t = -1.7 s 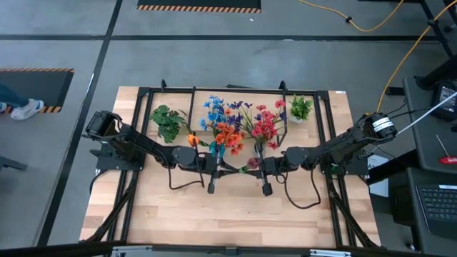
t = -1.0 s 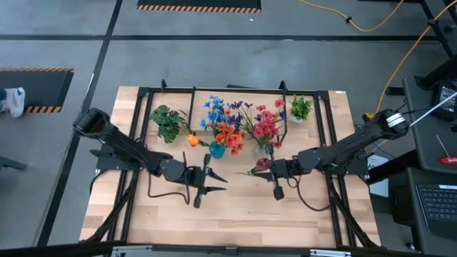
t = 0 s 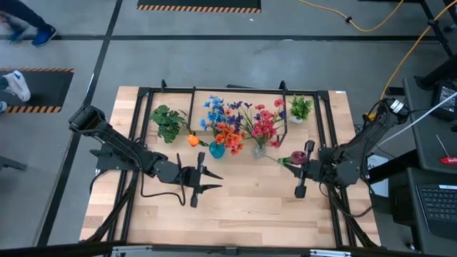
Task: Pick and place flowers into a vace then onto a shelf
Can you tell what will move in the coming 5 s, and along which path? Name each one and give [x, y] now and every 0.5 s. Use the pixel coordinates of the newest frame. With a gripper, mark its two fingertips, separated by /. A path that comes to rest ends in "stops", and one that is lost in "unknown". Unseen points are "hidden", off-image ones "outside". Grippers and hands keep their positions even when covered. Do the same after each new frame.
dark pink tulip: [288, 160] [283, 149] [282, 143] [281, 141] [278, 139] [277, 140] [275, 141] [273, 143] [270, 147] [266, 151] [264, 154]
robot's left gripper: [223, 179]/[222, 185] [223, 179]/[222, 185] [223, 179]/[222, 185] [223, 179]/[222, 185] [223, 179]/[222, 185] [223, 179]/[222, 185] [223, 179]/[222, 185] [223, 179]/[222, 185] [220, 183]/[219, 189] [207, 174]/[207, 179] [200, 167]/[202, 172]
robot's right gripper: [279, 162]/[279, 162] [274, 149]/[274, 149] [273, 147]/[273, 147] [273, 147]/[273, 147] [272, 146]/[272, 146] [270, 143]/[270, 143] [268, 146]/[268, 145] [269, 147]/[272, 140] [274, 149]/[277, 140] [279, 156]/[281, 147] [280, 161]/[282, 152]

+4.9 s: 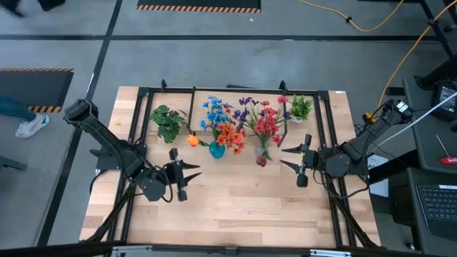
dark pink tulip: [264, 154] [264, 155] [264, 155] [264, 155] [264, 155] [263, 154] [262, 154] [260, 157] [264, 158] [272, 158] [281, 158]
robot's right gripper: [280, 161]/[282, 151] [277, 166]/[279, 157] [273, 163]/[276, 155] [271, 156]/[274, 149] [266, 153]/[270, 147] [260, 149]/[264, 143] [259, 148]/[262, 143] [258, 151]/[261, 147] [260, 151]/[262, 147] [265, 149]/[268, 144] [269, 150]/[272, 145]

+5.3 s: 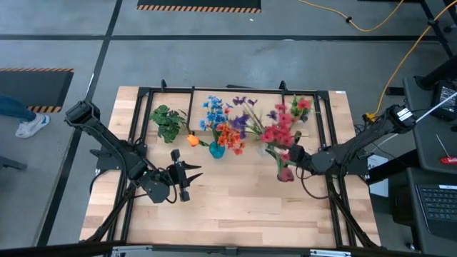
dark pink tulip: [281, 163] [282, 145] [278, 122] [275, 113] [272, 108] [270, 104] [268, 105] stops
clear glass vase with flowers: [266, 148] [266, 132] [267, 118] [267, 114] stops
robot's right gripper: [266, 149]/[269, 144] [267, 130]/[269, 125] [269, 113]/[272, 108] [268, 106]/[271, 102] [267, 104]/[270, 100] [267, 104]/[270, 100] [266, 105]/[270, 101] [265, 108]/[271, 99] [265, 108]/[271, 100] [267, 109]/[274, 100] [276, 120]/[280, 111]

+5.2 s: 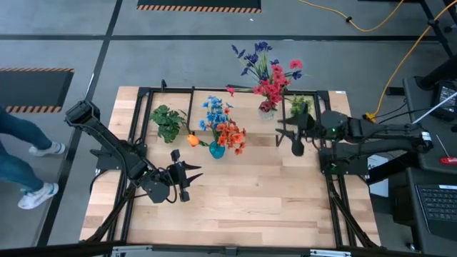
blue glass vase with flowers: [217, 148] [217, 148] [217, 148] [217, 148] [217, 148] [218, 148] [218, 149] [218, 149] [218, 158] [216, 164] [210, 159]
robot's left gripper: [202, 168]/[203, 173] [202, 167]/[204, 176] [203, 158]/[207, 171] [210, 151]/[215, 163] [215, 144]/[221, 154] [217, 143]/[224, 153] [217, 142]/[224, 152] [218, 143]/[223, 149] [219, 149]/[222, 155] [220, 161]/[222, 168] [211, 152]/[214, 159]
robot's right gripper: [276, 130]/[277, 122] [267, 153]/[267, 153] [256, 169]/[256, 169] [258, 175]/[258, 175] stops

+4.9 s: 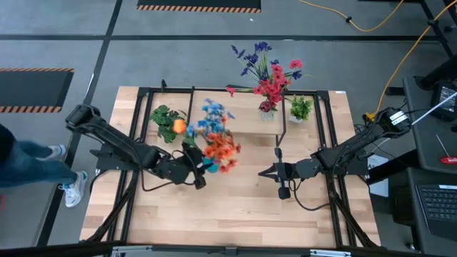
blue glass vase with flowers: [210, 163] [210, 146] [213, 130] [214, 119] [214, 111] [214, 109] stops
robot's left gripper: [213, 155]/[216, 162] [210, 139]/[214, 145] [214, 122]/[218, 128] [215, 110]/[219, 116] [213, 102]/[218, 108] [214, 100]/[218, 106] [213, 98]/[217, 104] [212, 97]/[217, 104] [211, 97]/[217, 106] [202, 103]/[207, 113] [198, 136]/[198, 138]
robot's right gripper: [259, 175]/[259, 175] [259, 175]/[259, 175] [259, 175]/[259, 175] [259, 175]/[259, 175] [259, 175]/[259, 174] [257, 168]/[257, 167] [257, 166]/[257, 166] [257, 166]/[257, 166] [257, 166]/[257, 166] [256, 166]/[256, 166] [265, 154]/[265, 153]

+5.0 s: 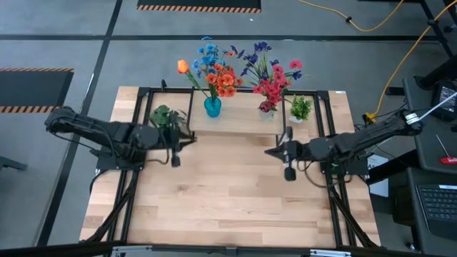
robot's left gripper: [198, 136]/[198, 138] [190, 152]/[190, 152] [187, 145]/[187, 145] [182, 139]/[182, 139] [183, 136]/[183, 137] stops
robot's right gripper: [265, 154]/[265, 153] [275, 157]/[275, 157] [282, 150]/[282, 150] [289, 149]/[289, 149] [290, 153]/[290, 153] stops

